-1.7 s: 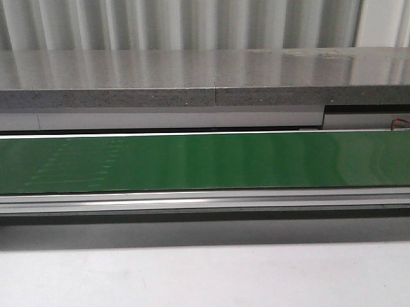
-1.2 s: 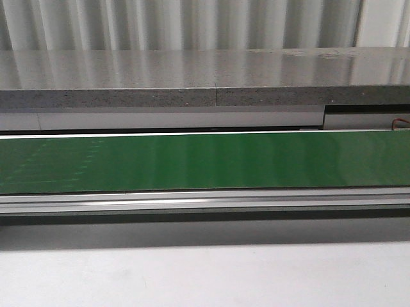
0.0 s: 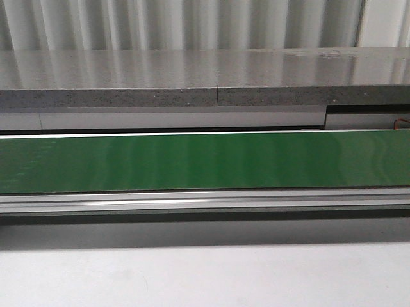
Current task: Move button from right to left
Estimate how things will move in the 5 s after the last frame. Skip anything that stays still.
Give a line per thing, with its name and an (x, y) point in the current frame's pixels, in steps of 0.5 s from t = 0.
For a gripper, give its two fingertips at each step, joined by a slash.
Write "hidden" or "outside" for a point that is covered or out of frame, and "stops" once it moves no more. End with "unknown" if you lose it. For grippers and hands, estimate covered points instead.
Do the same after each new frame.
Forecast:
push button with yellow cap and blue base: hidden hidden hidden hidden hidden hidden hidden (409, 145) (409, 145) (395, 145) (375, 146)

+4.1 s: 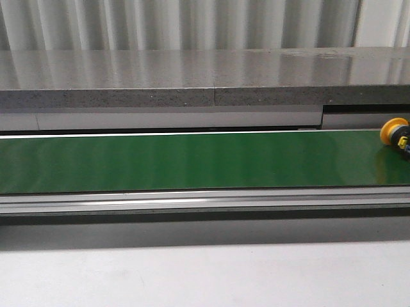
push button with yellow cap and blue base: (409, 145) (390, 145) (370, 146) (348, 147) (326, 147) (302, 148) (277, 148) (255, 149) (232, 149) (209, 150) (185, 150)
robot's left gripper: outside outside outside outside outside outside outside outside outside outside (62, 83)/(119, 73)

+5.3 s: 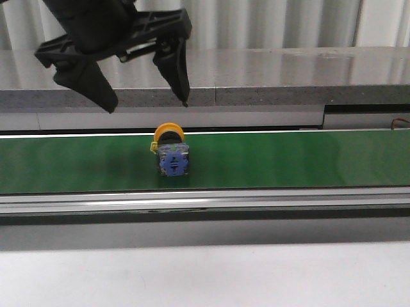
push button with yellow cap and blue base: (170, 150) (147, 144) (124, 139) hidden hidden hidden hidden hidden hidden hidden hidden
robot's left gripper: (124, 116)/(178, 109) (123, 157)/(175, 157) (128, 163)/(152, 165) (4, 72)/(28, 74) outside outside outside outside outside outside outside

